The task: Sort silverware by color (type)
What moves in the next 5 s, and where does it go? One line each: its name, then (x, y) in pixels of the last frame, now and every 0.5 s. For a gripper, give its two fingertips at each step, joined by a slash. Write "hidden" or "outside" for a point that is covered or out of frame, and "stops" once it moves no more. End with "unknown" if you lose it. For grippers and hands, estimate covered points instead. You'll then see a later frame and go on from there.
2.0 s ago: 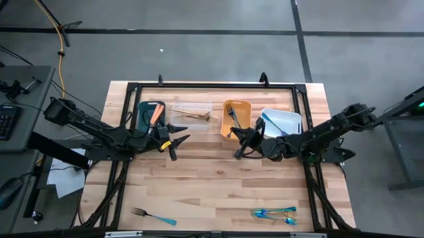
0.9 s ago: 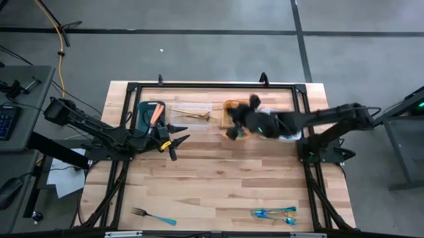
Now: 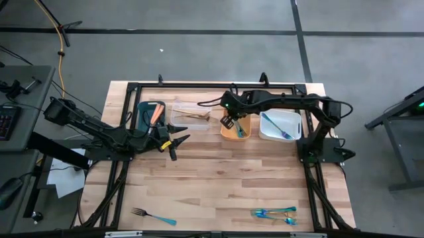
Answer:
robot's left gripper: (187, 128)/(190, 135) (187, 128)/(190, 135) (187, 128)/(190, 135) (188, 129)/(190, 135) (188, 129)/(190, 135) (188, 129)/(190, 136) (191, 157)/(189, 163) (170, 205)/(168, 212) (159, 212)/(157, 219) (161, 212)/(159, 219) (155, 214)/(153, 221)
robot's right gripper: (232, 113)/(232, 113) (235, 113)/(237, 111) (244, 127)/(247, 123) (236, 151)/(237, 146) (224, 141)/(225, 135) stops

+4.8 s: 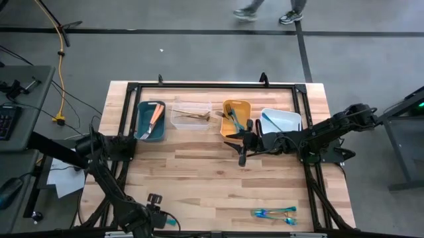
teal-handled fork with dark tines: (154, 217) (154, 217) (156, 214) (182, 176) (199, 141) (205, 137) (210, 133) (214, 131) (218, 130) (222, 131) (226, 131)
robot's left gripper: (158, 215)/(156, 222) (155, 213)/(152, 220) (156, 209)/(156, 210) (185, 174)/(185, 174) (201, 141)/(201, 141) (200, 126)/(201, 126) (208, 131)/(208, 131) (215, 134)/(215, 134) (215, 132)/(215, 132) (210, 131)/(211, 135) (188, 127)/(189, 131)
robot's right gripper: (225, 142)/(226, 137) (225, 142)/(226, 137) (225, 142)/(226, 137) (225, 142)/(226, 137) (225, 142)/(226, 137) (218, 130)/(220, 126) (213, 127)/(215, 124) (214, 125)/(216, 122) (215, 125)/(216, 125) (217, 125)/(217, 125) (228, 128)/(228, 128)

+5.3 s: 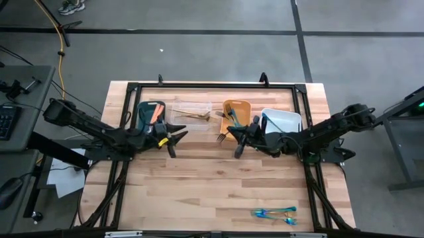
teal-handled fork with dark tines: (228, 131) (228, 131) (228, 120) (233, 119) (234, 118) (234, 118) (233, 119) (230, 121) stops
robot's right gripper: (228, 128)/(228, 128) (227, 128)/(227, 128) (225, 121)/(225, 121) (227, 104)/(227, 104) (227, 108)/(227, 108) (229, 109)/(230, 109) (230, 110)/(231, 110) (230, 111)/(234, 106) (242, 121)/(246, 116) (230, 136)/(232, 129) (232, 138)/(233, 130)

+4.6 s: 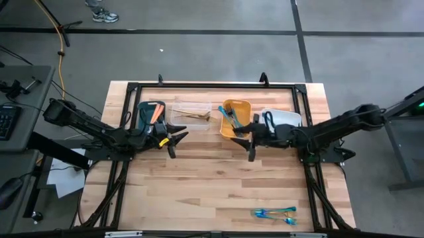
robot's left gripper: (186, 128)/(188, 132) (186, 127)/(188, 131) (186, 126)/(188, 131) (184, 128)/(186, 133) (171, 128)/(172, 133) stops
robot's right gripper: (231, 137)/(232, 130) (232, 138)/(233, 130) (232, 135)/(233, 128) (232, 136)/(233, 128) (232, 136)/(233, 129) (232, 136)/(233, 129) (232, 135)/(233, 128) (236, 161)/(233, 153) (252, 182)/(252, 175) (265, 210)/(265, 202) (268, 213)/(269, 206)

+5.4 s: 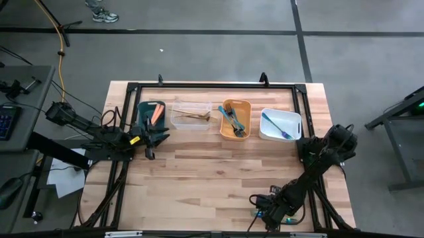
iridescent blue fork: (274, 211) (273, 210) (269, 205) (266, 200) (263, 195) (263, 194) (263, 192) (262, 192) (262, 193) hidden hidden
gold fork: (275, 214) (275, 214) hidden hidden hidden (265, 197) (265, 197) (265, 197) (265, 198) (266, 200) (267, 204)
robot's right gripper: (268, 217)/(269, 209) (266, 214)/(267, 208) (266, 207)/(266, 206) (261, 198)/(261, 198) (259, 195)/(259, 195) (256, 194)/(256, 194) (254, 198)/(254, 197) (255, 198)/(255, 192) (254, 200)/(254, 194) stops

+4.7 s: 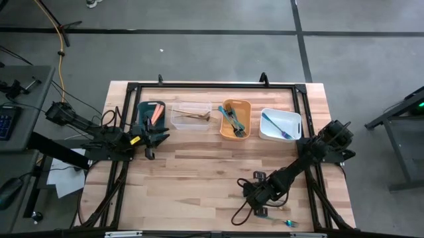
iridescent blue fork: hidden hidden hidden (250, 195) (235, 173) (220, 150) (220, 145) stops
robot's left gripper: (169, 130)/(169, 135) (169, 130)/(169, 135) (169, 130)/(169, 135) (169, 130)/(169, 135) (168, 130)/(169, 136) (167, 129)/(168, 134) (176, 133)/(177, 138) (177, 134)/(178, 139) (181, 139)/(181, 144) stops
robot's right gripper: (253, 199)/(253, 195) (253, 197)/(253, 197) (251, 199)/(251, 199) (246, 198)/(246, 198) (223, 170)/(223, 170) (220, 147)/(220, 147) stops

